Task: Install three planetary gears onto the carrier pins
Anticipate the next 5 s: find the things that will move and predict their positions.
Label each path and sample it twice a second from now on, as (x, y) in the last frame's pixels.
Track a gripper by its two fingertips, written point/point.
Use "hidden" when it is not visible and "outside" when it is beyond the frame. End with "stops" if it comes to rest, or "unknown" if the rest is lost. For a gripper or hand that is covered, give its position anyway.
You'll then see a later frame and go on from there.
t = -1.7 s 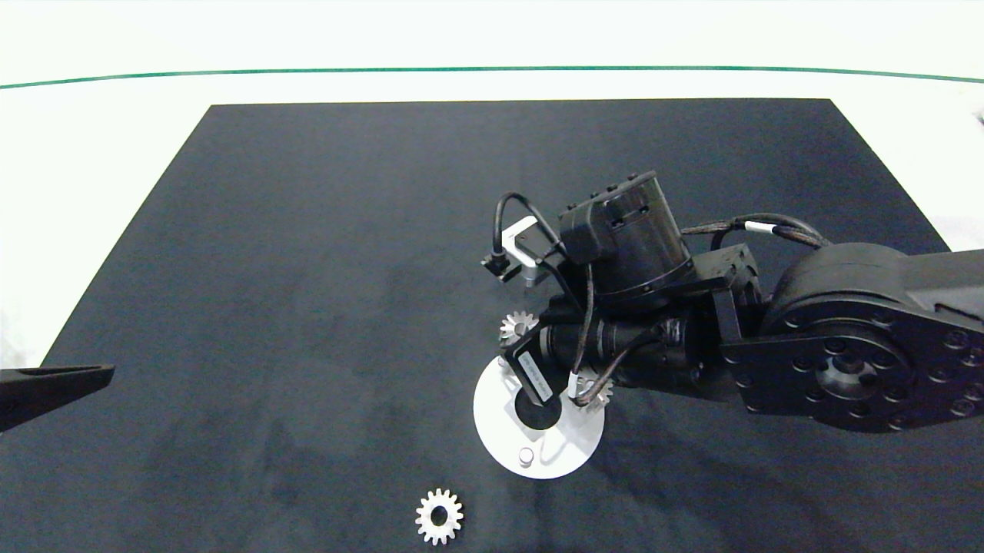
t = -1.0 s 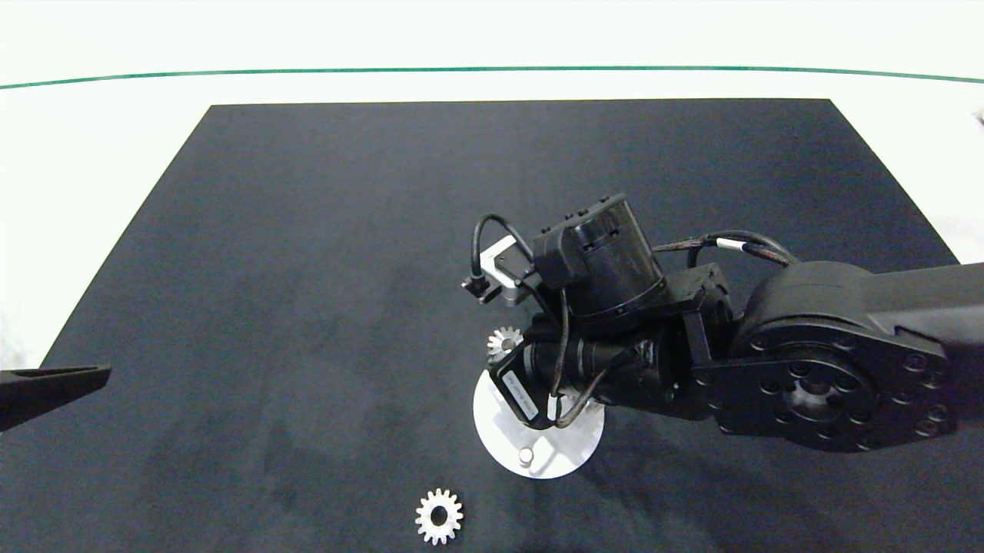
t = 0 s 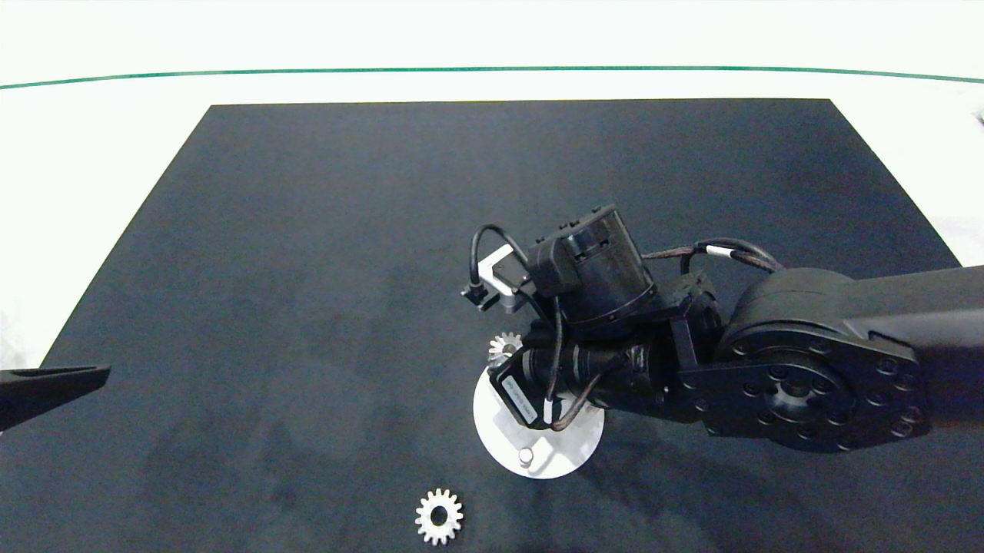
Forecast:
left gripper: (111, 367)/(0, 444) (110, 367)/(0, 445) (110, 367)/(0, 445) (111, 369)/(0, 453) (146, 386)/(73, 493) (239, 426)/(307, 535) (313, 452)/(392, 544) (383, 476)/(471, 551) (404, 475)/(478, 545) (407, 484)/(469, 543) (414, 491)/(463, 537)
right gripper: (489, 367)/(524, 339) (486, 371)/(524, 342) (483, 375)/(523, 345) (488, 368)/(538, 332) (579, 336)/(659, 277) (794, 358)/(870, 288) (869, 390)/(923, 306) (938, 420)/(973, 323) (937, 426)/(973, 327) (937, 431)/(972, 330) (932, 437)/(967, 335)

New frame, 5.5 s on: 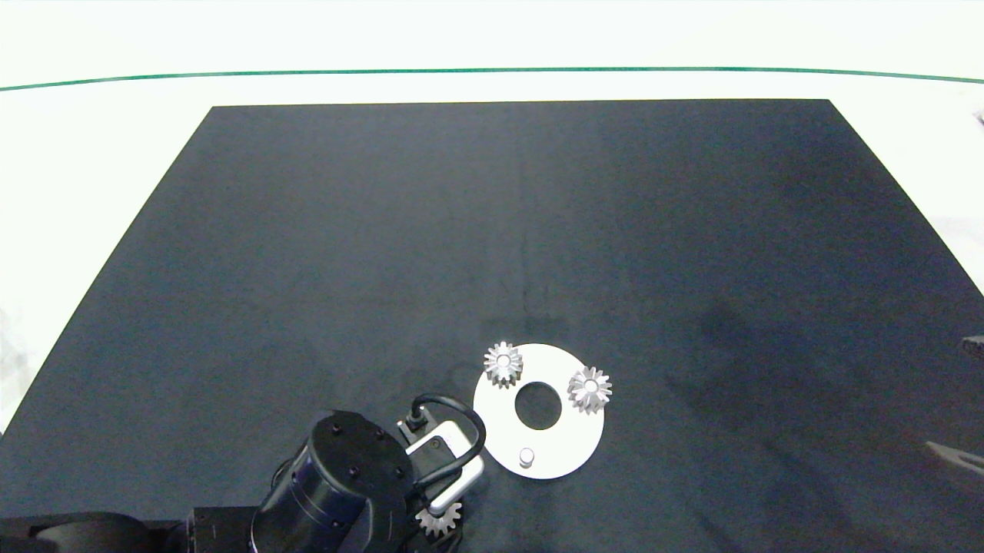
small silver gear: (438, 512) (455, 491) (472, 470) (501, 462) (534, 473) hidden (524, 456) stops
left gripper: (421, 496)/(460, 528) (437, 475)/(477, 509) (452, 454)/(494, 489) (481, 445)/(523, 482) (516, 451)/(557, 488) (517, 442)/(557, 478) (506, 439)/(544, 475) (503, 439)/(544, 475) (502, 442)/(541, 478) (499, 440)/(541, 482) (410, 450)/(460, 498)

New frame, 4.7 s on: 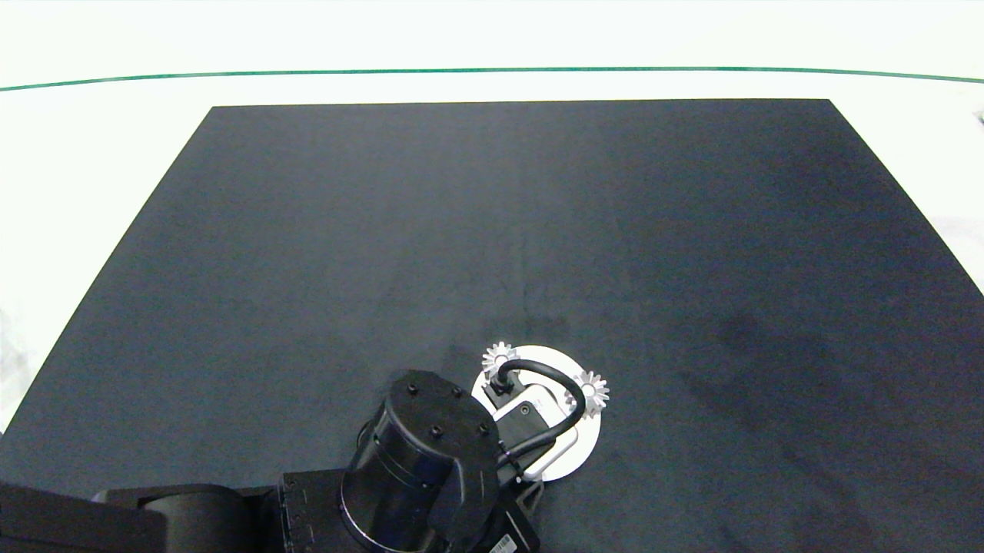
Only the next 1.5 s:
left gripper: (497, 438)/(543, 484) (334, 461)/(388, 510) (171, 484)/(234, 536) (63, 499)/(131, 551)

